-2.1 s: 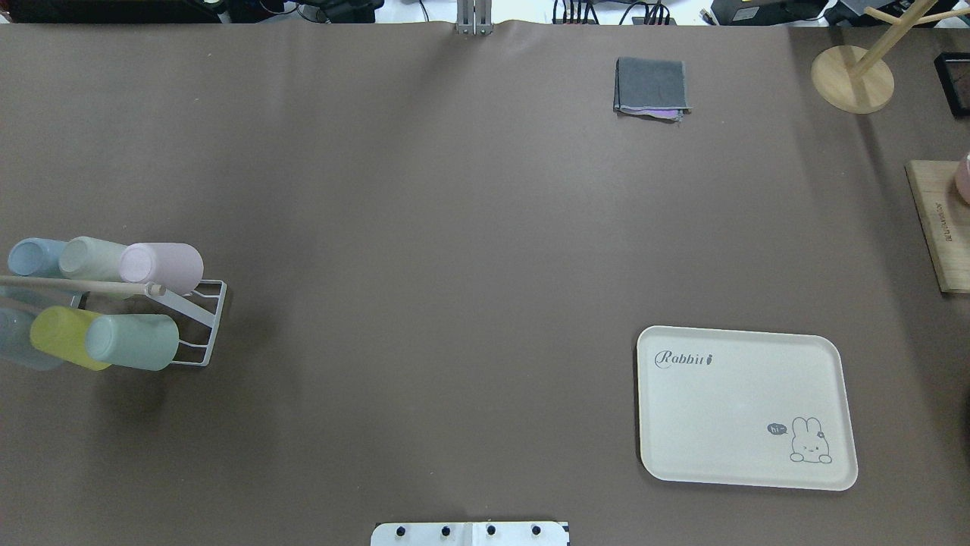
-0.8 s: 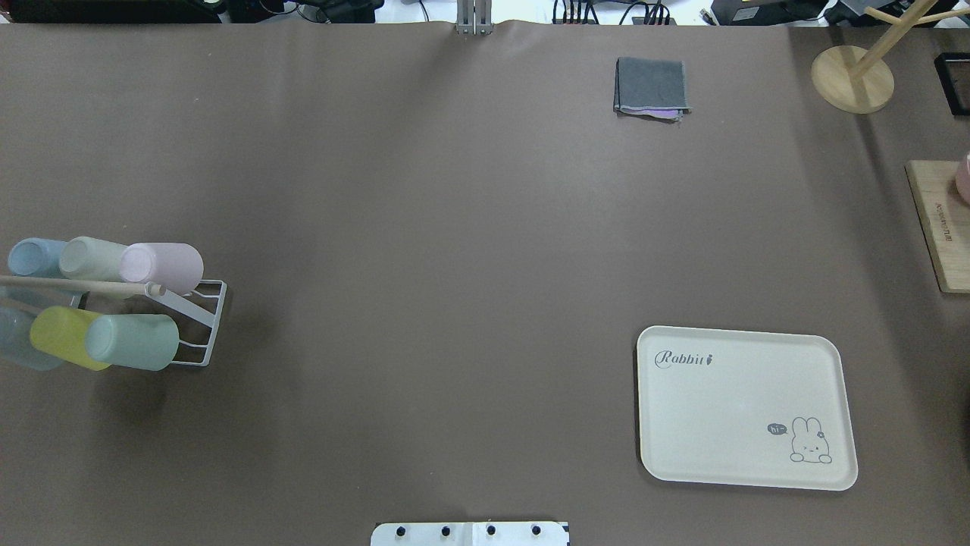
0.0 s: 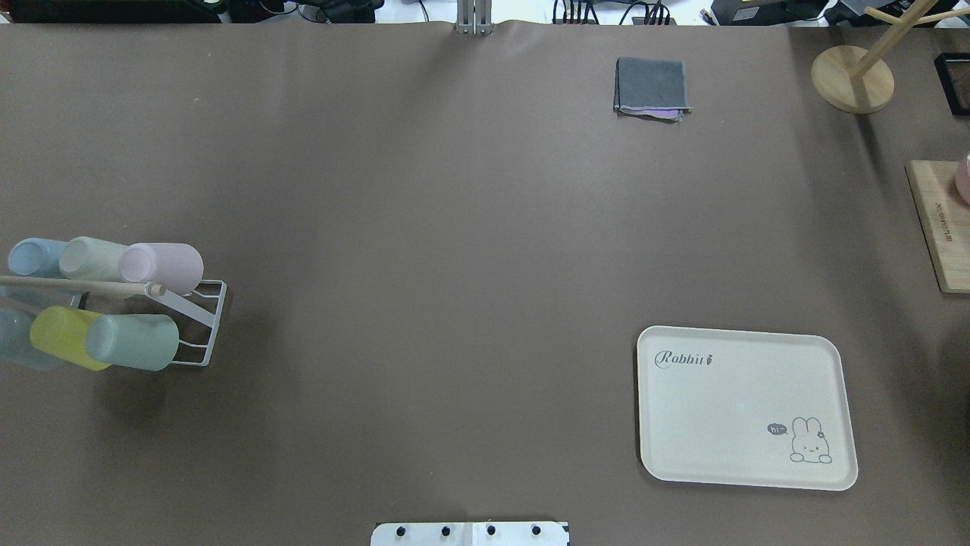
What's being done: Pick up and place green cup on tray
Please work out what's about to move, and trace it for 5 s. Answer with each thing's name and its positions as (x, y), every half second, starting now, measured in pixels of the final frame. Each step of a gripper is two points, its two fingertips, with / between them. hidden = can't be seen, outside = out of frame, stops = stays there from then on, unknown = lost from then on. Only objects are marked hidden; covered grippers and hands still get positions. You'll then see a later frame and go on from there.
robot's left gripper: outside outside outside outside outside/(3, 180) outside/(32, 194) (40, 200)/(102, 239) (99, 236)/(153, 283) (125, 263)/(173, 314) (149, 297)/(191, 353) (159, 310)/(191, 373)
robot's right gripper: outside (954, 255)/outside (931, 286)/outside (917, 319)/outside (884, 340)/(948, 348) (849, 354)/(911, 361) (832, 369)/(891, 374) (826, 379)/(880, 382) (829, 387)/(879, 390) (833, 393)/(875, 395) (837, 396)/(863, 397)

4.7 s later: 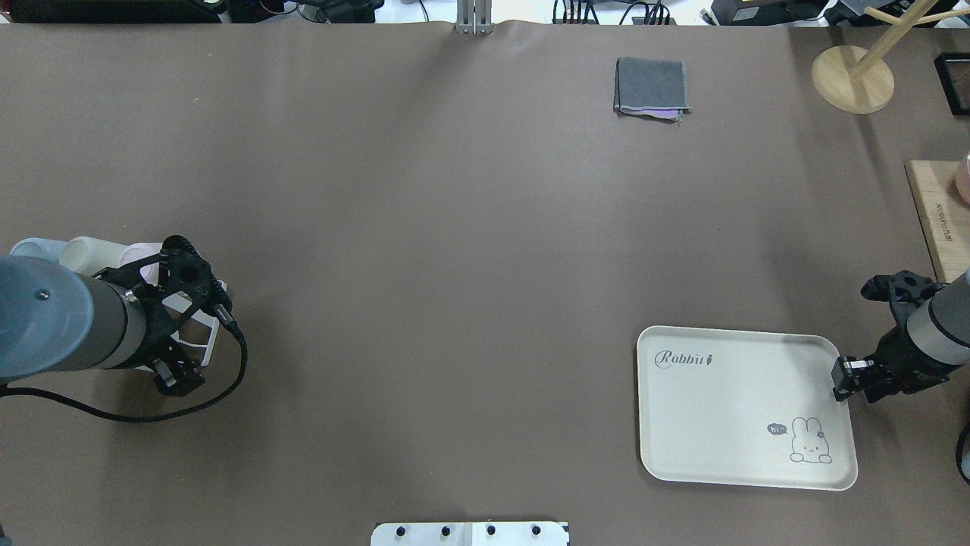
white rabbit tray: (746, 408) (748, 408) (751, 408) (752, 407) (749, 408) (750, 404) (760, 386) (756, 360) (739, 329) (718, 302) (640, 311)
robot's left gripper: (153, 308)/(191, 368) (172, 320)/(197, 385) (188, 340)/(198, 408) (188, 343)/(180, 411) (186, 346)/(164, 411) (163, 350)/(129, 412) (153, 348)/(105, 402) (159, 338)/(107, 386) (161, 326)/(107, 372) (161, 319)/(106, 362) (161, 313)/(106, 355)
robot's right gripper: (837, 395)/(867, 397) (838, 396)/(860, 397) (840, 397)/(852, 397) (843, 397)/(848, 397) (841, 397)/(846, 397) (845, 394)/(849, 394) (861, 378)/(864, 378) (882, 357)/(885, 358) (883, 337)/(886, 338) (828, 305)/(831, 306) (749, 307)/(752, 307)

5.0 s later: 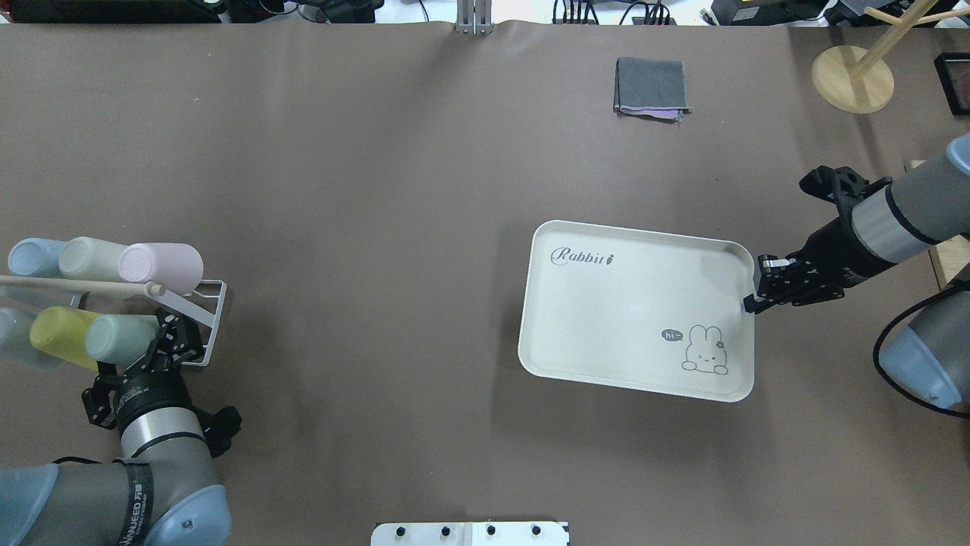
white rabbit tray: (638, 311) (571, 333) (528, 342) (472, 335) (442, 336) (426, 341) (417, 345) stops
green cup: (130, 340) (130, 338) (130, 337) (130, 333) (130, 331) (129, 330) (129, 329) (129, 328) (129, 325) (127, 323) (120, 322)
robot's left gripper: (161, 313)/(106, 355) (161, 311)/(106, 351) (158, 310)/(109, 346) (156, 309)/(112, 342) (157, 306)/(113, 340) (158, 305)/(115, 338) (158, 303)/(116, 336) (160, 302)/(117, 335) (158, 302)/(121, 330) stops
robot's right gripper: (747, 307)/(750, 308) (677, 321)/(680, 322) (618, 324)/(621, 324) (567, 315)/(570, 315) (535, 311)/(538, 311) (519, 321)/(521, 321) (516, 325)/(521, 326) (528, 293)/(573, 298) (600, 248)/(650, 251) (729, 206)/(771, 196) (826, 221)/(870, 209)

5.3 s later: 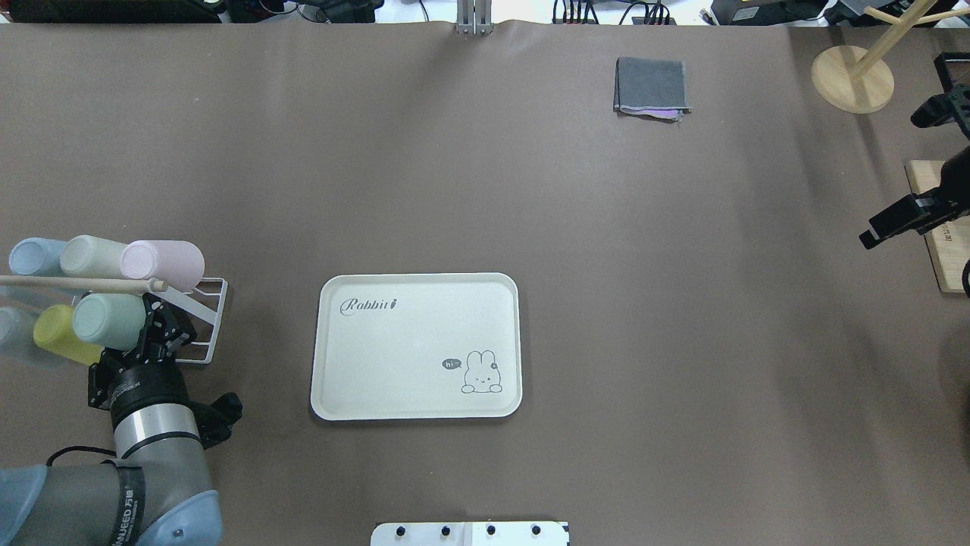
green cup: (117, 322) (92, 320) (83, 318) (129, 316) (175, 313) (220, 313) (259, 321) (309, 332) (351, 324) (385, 313) (409, 306)
robot's left gripper: (149, 297)/(113, 327) (128, 296)/(91, 328) (122, 293)/(87, 328) (143, 287)/(118, 325) (200, 281)/(190, 321) (242, 280)/(253, 322) (270, 294)/(294, 333) (296, 307)/(329, 340) (346, 305)/(384, 330) (374, 292)/(412, 313) (401, 285)/(437, 305)
robot's right gripper: (865, 243)/(914, 229) (955, 247)/outside outside outside outside outside outside outside outside stops

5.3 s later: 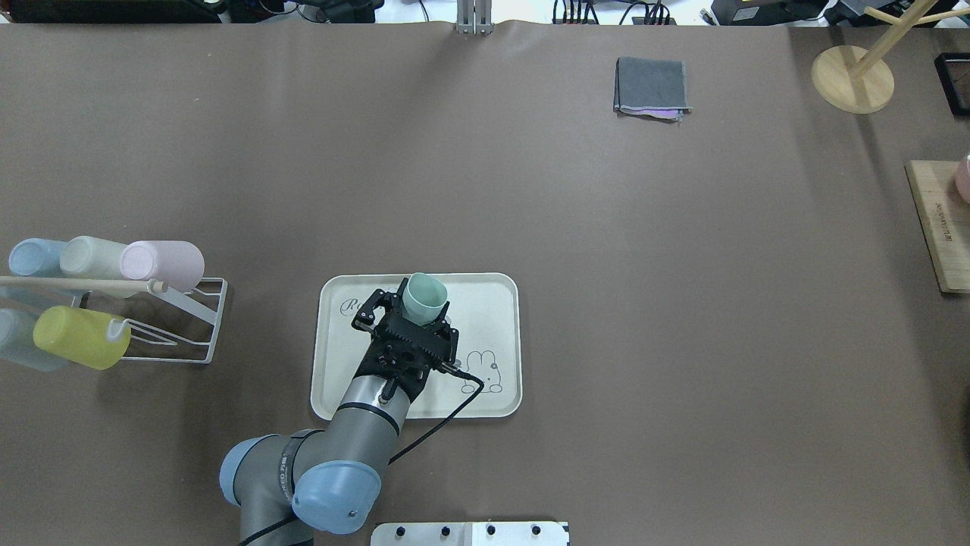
robot's left gripper: (409, 284)/(445, 304) (413, 283)/(449, 302) (414, 285)/(451, 305) (413, 286)/(453, 307) (413, 286)/(453, 308) (411, 286)/(455, 309) (412, 286)/(456, 309) (412, 286)/(457, 309) (404, 299)/(449, 319) (397, 304)/(442, 325) (398, 302)/(451, 326)

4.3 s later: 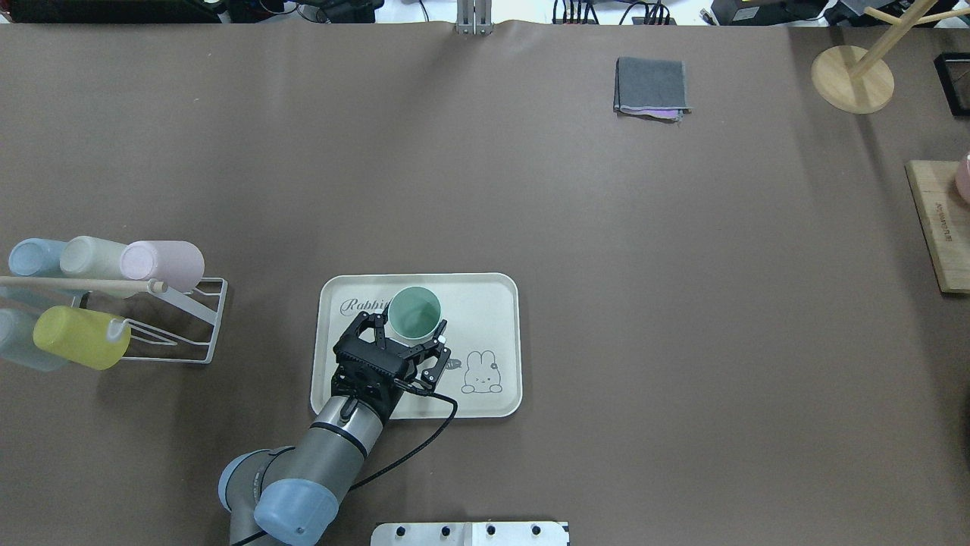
robot's left gripper: (398, 303)/(442, 324) (396, 304)/(447, 327) (401, 295)/(455, 319) (393, 281)/(450, 307) (379, 242)/(439, 270) (348, 148)/(409, 177) (219, 31)/(281, 55) (55, 29)/(110, 35) outside outside outside

